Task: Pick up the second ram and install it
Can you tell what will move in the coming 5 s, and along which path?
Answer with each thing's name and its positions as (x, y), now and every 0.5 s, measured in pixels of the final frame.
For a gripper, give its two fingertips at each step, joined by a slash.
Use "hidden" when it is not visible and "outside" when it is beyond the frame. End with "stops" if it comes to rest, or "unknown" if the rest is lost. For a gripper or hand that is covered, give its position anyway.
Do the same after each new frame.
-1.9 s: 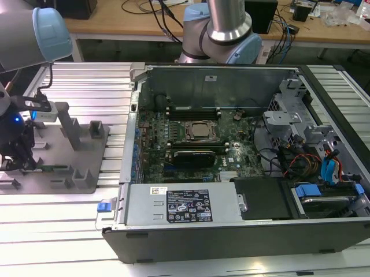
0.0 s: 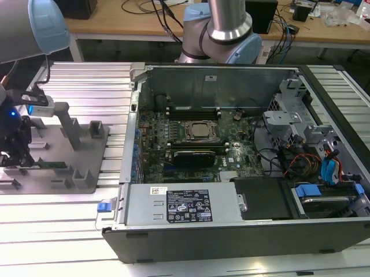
green RAM stick: (35, 165) (33, 162) (31, 160) (29, 157) (27, 155) (25, 152) (23, 150) (21, 147) (19, 145) (17, 143) (15, 139)
gripper: (27, 174)/(27, 174) (25, 171)/(25, 171) (22, 168)/(22, 168) (21, 166)/(21, 166) (19, 164)/(19, 164) (17, 161)/(17, 161) (16, 159)/(16, 159) (14, 157)/(14, 157) (12, 154)/(12, 154) (9, 151)/(9, 151) (6, 147)/(6, 147)

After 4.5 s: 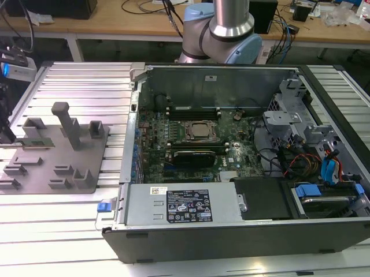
green RAM stick: (17, 143) (15, 139) (12, 135) (10, 131) (8, 128) (5, 124) (3, 119) (2, 114) (1, 111) (1, 105) (0, 98)
gripper: (9, 151)/(9, 151) (6, 147)/(6, 147) (4, 144)/(4, 144) (2, 141)/(2, 141) outside outside outside outside outside outside outside

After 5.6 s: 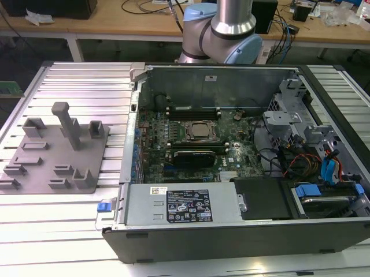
green RAM stick: (0, 89) (0, 87) (0, 87) (1, 87) (6, 87) (14, 87) (21, 87) (29, 87) (38, 87) (48, 87) (58, 87)
gripper: outside outside outside outside outside (0, 96)/(0, 96) (9, 96)/(9, 96) (21, 96)/(21, 96) (33, 96)/(33, 96) (43, 96)/(43, 96) (53, 96)/(53, 96)

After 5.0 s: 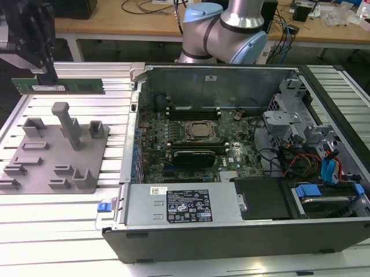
green RAM stick: (58, 87) (68, 87) (76, 87) (82, 87) (90, 87) (100, 87) (114, 87) (127, 87) (139, 87) (153, 87) (170, 90)
gripper: (53, 96)/(53, 96) (63, 96)/(63, 96) (72, 96)/(72, 96) (78, 96)/(78, 96) (85, 96)/(85, 96) (94, 96)/(94, 96) (111, 95)/(111, 95) (120, 95)/(120, 95) (132, 95)/(132, 95) (148, 95)/(148, 95) (161, 98)/(161, 98)

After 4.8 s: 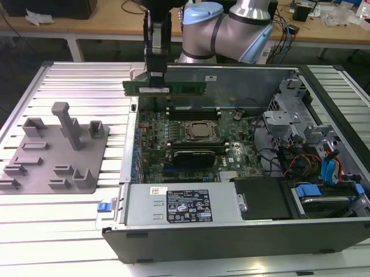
green RAM stick: (165, 88) (178, 94) (188, 98) (194, 102) (196, 105) (197, 108) (199, 111) (199, 114) (199, 116) (199, 119) (198, 121)
gripper: (155, 96)/(155, 96) (170, 102)/(170, 102) (185, 106)/(185, 106) (186, 110)/(186, 110) (190, 115)/(190, 115) (191, 119)/(191, 119) (191, 120)/(191, 120) (191, 120)/(191, 120) (191, 122)/(191, 122) (190, 124)/(190, 124) (190, 126)/(190, 126)

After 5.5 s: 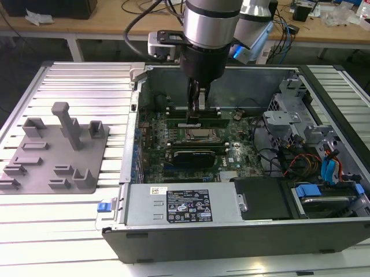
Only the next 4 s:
green RAM stick: (198, 123) (197, 126) (197, 128) (197, 130) (197, 131) stops
gripper: (190, 131)/(190, 131) (189, 133)/(189, 133) (189, 134)/(189, 134) (189, 137)/(189, 137) stops

